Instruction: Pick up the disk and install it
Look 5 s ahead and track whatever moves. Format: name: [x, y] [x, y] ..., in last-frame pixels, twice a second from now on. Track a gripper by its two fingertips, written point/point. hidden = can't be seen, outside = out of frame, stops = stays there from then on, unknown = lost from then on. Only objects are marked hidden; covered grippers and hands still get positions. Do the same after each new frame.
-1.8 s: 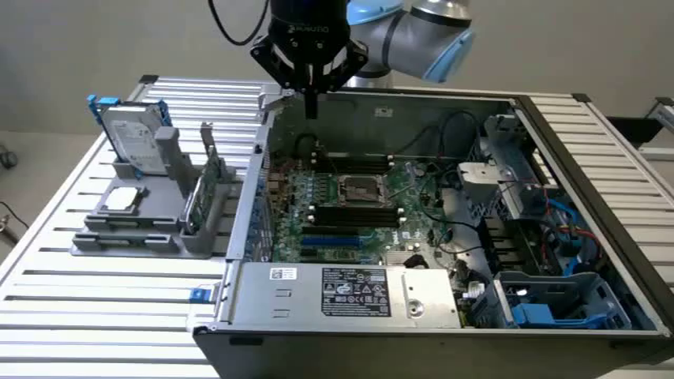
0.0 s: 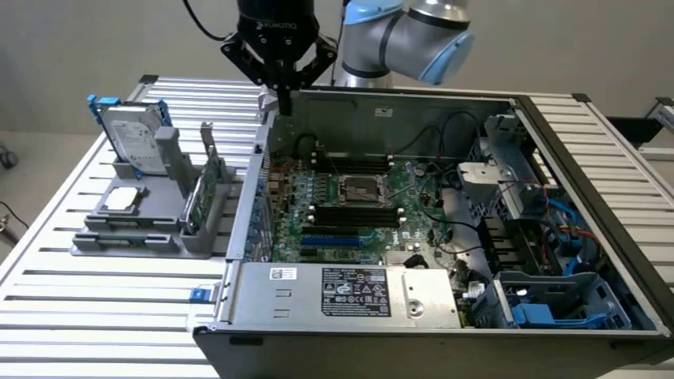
gripper: [290, 117]/[289, 117] [273, 114]/[272, 114] [256, 111]/[255, 111] [240, 106]/[240, 106] [226, 102]/[225, 102] [212, 99]/[211, 99] [198, 97]/[198, 97] [184, 95]/[184, 95] [171, 92]/[171, 92] [158, 90]/[158, 90] [145, 89]/[145, 89]

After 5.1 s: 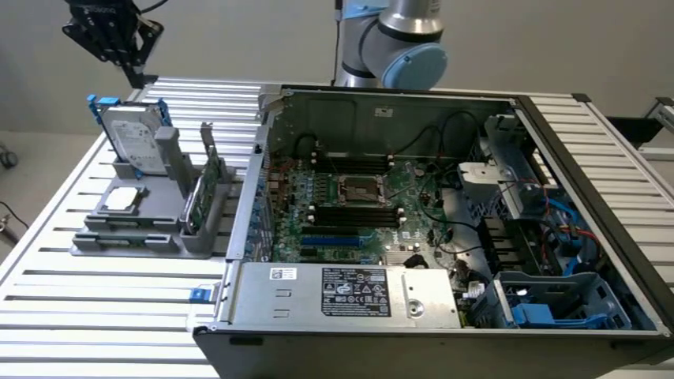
gripper: [143, 88]/[142, 88] [129, 87]/[129, 87] [114, 85]/[114, 85] [106, 85]/[106, 85] stops

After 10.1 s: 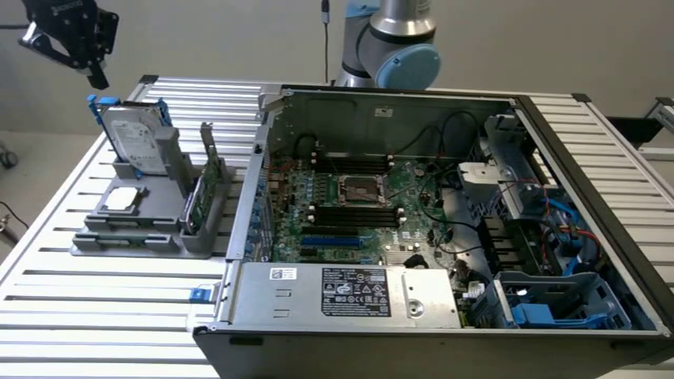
gripper: [103, 90]/[103, 90] [104, 90]/[103, 90] [104, 91]/[103, 91] [104, 90]/[104, 91] [106, 89]/[106, 89] [108, 88]/[107, 89] [110, 87]/[105, 92] [113, 85]/[101, 96] [115, 86]/[100, 101] [117, 91]/[104, 106] [119, 96]/[107, 111]

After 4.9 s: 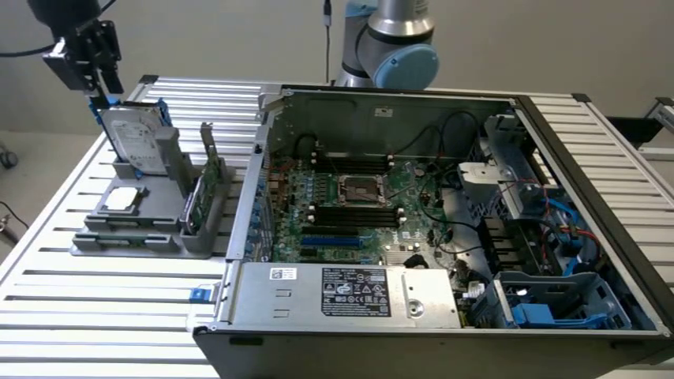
gripper: [118, 95]/[106, 110] [120, 100]/[109, 115] [122, 104]/[112, 120] [123, 109]/[113, 124] [124, 113]/[114, 129] stops

